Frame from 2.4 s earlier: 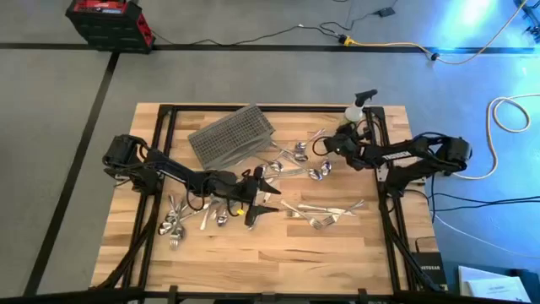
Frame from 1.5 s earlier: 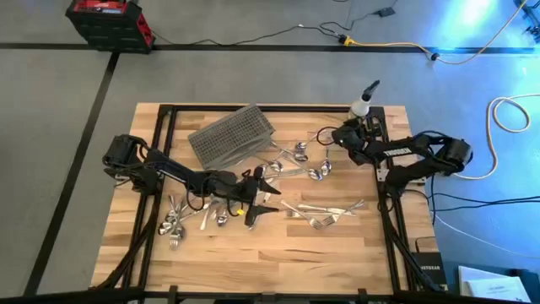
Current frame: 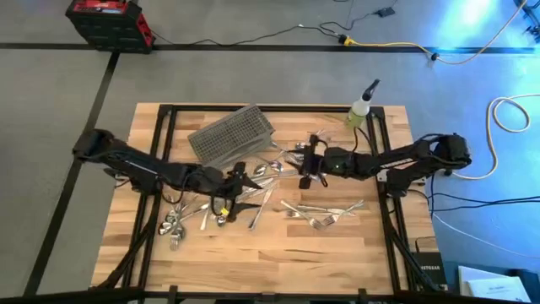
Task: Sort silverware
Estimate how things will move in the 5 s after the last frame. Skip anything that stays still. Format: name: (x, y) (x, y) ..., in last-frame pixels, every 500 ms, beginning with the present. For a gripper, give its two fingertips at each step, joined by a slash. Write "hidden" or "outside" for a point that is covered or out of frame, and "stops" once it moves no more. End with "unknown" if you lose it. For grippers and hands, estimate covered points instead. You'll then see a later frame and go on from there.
gray mesh cutlery basket: (231, 138) (231, 138) (231, 138) (231, 138) (231, 136) (230, 133) (236, 133) (244, 135) (278, 126) (313, 154) (328, 166)
left gripper: (261, 206)/(262, 189) (248, 200)/(248, 184) (235, 194)/(234, 178) (224, 189)/(222, 173) stops
right gripper: (285, 160)/(288, 151) (269, 161)/(270, 150) (252, 162)/(253, 149) (243, 160)/(243, 147) (244, 156)/(241, 147) (242, 149)/(241, 144) (251, 140)/(250, 136) (262, 131)/(261, 126) (296, 113)/(296, 109) (322, 135)/(322, 131) (335, 147)/(336, 143)

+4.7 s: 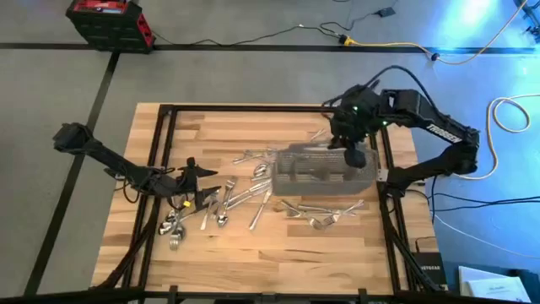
gray mesh cutlery basket: (325, 170) (331, 163) (337, 156) (340, 146) (342, 133) (345, 126) (348, 126) (343, 132) (340, 136) (338, 138) (331, 143)
silver spoon: (309, 140) (309, 140) (309, 140) (309, 140) (309, 140) (309, 140) (309, 140) (308, 142) (308, 143) (304, 145) (293, 149)
right gripper: (330, 149)/(330, 144) (339, 146)/(340, 142) (348, 143)/(350, 139) (350, 136)/(352, 132) (347, 125)/(350, 121) (347, 120)/(351, 117) (349, 120)/(352, 117) (345, 126)/(348, 122) (342, 130)/(346, 127) (341, 132)/(344, 129) (337, 135)/(340, 132)

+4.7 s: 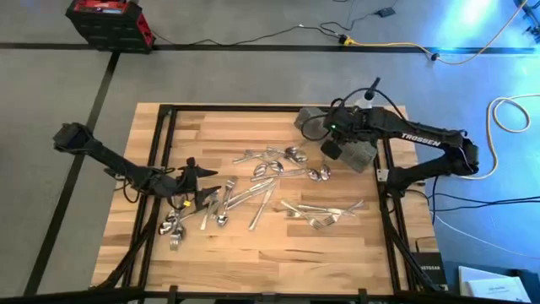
gray mesh cutlery basket: (337, 139) (327, 146) (323, 155) (326, 155) stops
silver spoon: (302, 146) (287, 151) (256, 167) (250, 170) stops
silver spoon: (266, 161) (266, 161) (274, 181) stops
silver spoon: (325, 162) (321, 170) (311, 196) (309, 201) stops
silver spoon: (302, 167) (301, 168) (290, 188) (288, 193) stops
silver spoon: (289, 154) (286, 155) (265, 164) (261, 165) stops
silver spoon: (269, 163) (269, 163) (254, 174) stops
left gripper: (222, 187)/(219, 172) (222, 187)/(219, 172) (222, 187)/(219, 172) (222, 187)/(219, 172) (222, 187)/(219, 172) (222, 188)/(219, 173) (223, 189)/(220, 174) (226, 191)/(224, 176) (241, 195)/(239, 178) (246, 196)/(245, 179) (246, 193)/(243, 176)
right gripper: (340, 133)/(343, 129) (334, 137)/(337, 133) (331, 141)/(334, 138) (332, 141)/(335, 138) (332, 142)/(338, 138) (329, 142)/(339, 135) (322, 134)/(331, 126) (304, 147)/(312, 137) (288, 176)/(292, 164) (278, 189)/(279, 175) (274, 190)/(276, 176)

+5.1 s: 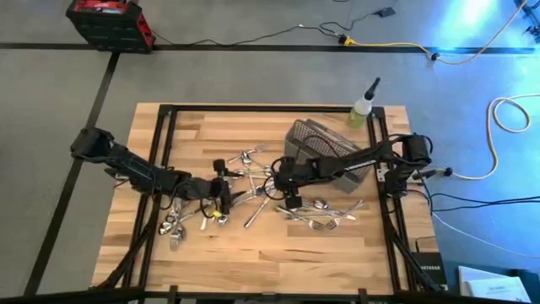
silver spoon: (275, 185) (275, 185) (275, 185) (270, 183) (269, 173) (274, 163) (286, 143) (298, 123) (296, 121) (294, 127) hidden
right gripper: (274, 190)/(276, 176) (273, 189)/(274, 178) (276, 186)/(277, 182) (275, 184)/(276, 181) (276, 176)/(277, 173) (279, 167)/(281, 164) (288, 148)/(291, 145) (298, 129)/(301, 127) (297, 127)/(300, 125) (292, 127)/(302, 121) (285, 127)/(296, 120)

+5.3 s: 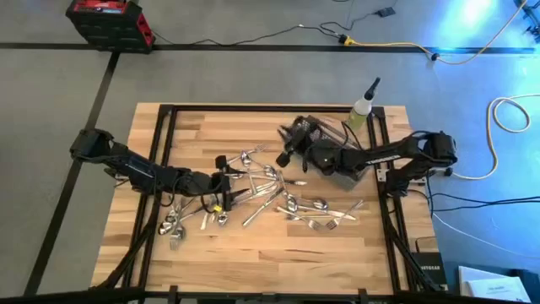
silver spoon: (250, 170) (250, 170) (250, 170) (250, 170) (250, 170) (250, 170) (250, 170) (251, 171) (252, 165) (254, 158) (264, 141)
left gripper: (250, 189)/(247, 172) (247, 186)/(245, 170) (246, 181)/(246, 166) (246, 183)/(252, 170) (246, 184)/(255, 174) (248, 182)/(254, 176) (250, 181)/(253, 178) (251, 183)/(255, 180) (254, 178)/(257, 174) (256, 172)/(259, 169) (266, 153)/(269, 149)
right gripper: (278, 130)/(286, 123) (267, 160)/(273, 151) (264, 183)/(270, 171) (270, 188)/(274, 175) (272, 190)/(276, 177) (273, 189)/(276, 178) (273, 188)/(276, 178) (272, 186)/(274, 176) (278, 180)/(281, 172) (285, 174)/(288, 168) (298, 168)/(301, 163)

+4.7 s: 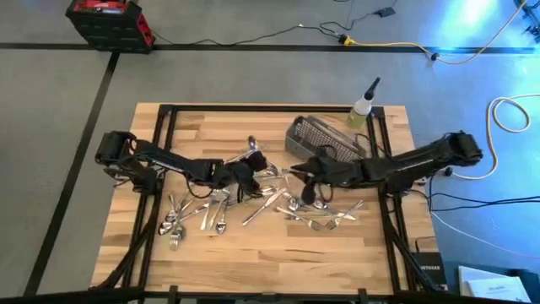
silver spoon: (255, 155) (271, 133) (285, 120) (286, 118) (286, 118) (285, 118) (284, 119) (284, 119) (284, 122) (281, 141) (279, 149)
left gripper: (256, 170)/(260, 166) (273, 143)/(275, 140) (287, 129)/(289, 125) (289, 128)/(290, 123) (289, 128)/(290, 124) (288, 128)/(290, 124) (288, 128)/(290, 124) (288, 128)/(289, 124) (285, 133)/(291, 125) (280, 135)/(291, 123) (268, 129)/(279, 117)
right gripper: (288, 171)/(291, 166) (301, 167)/(304, 162) (301, 168)/(304, 162) (301, 169)/(304, 164) (301, 170)/(304, 165) (301, 171)/(304, 166) (301, 172)/(304, 167) stops

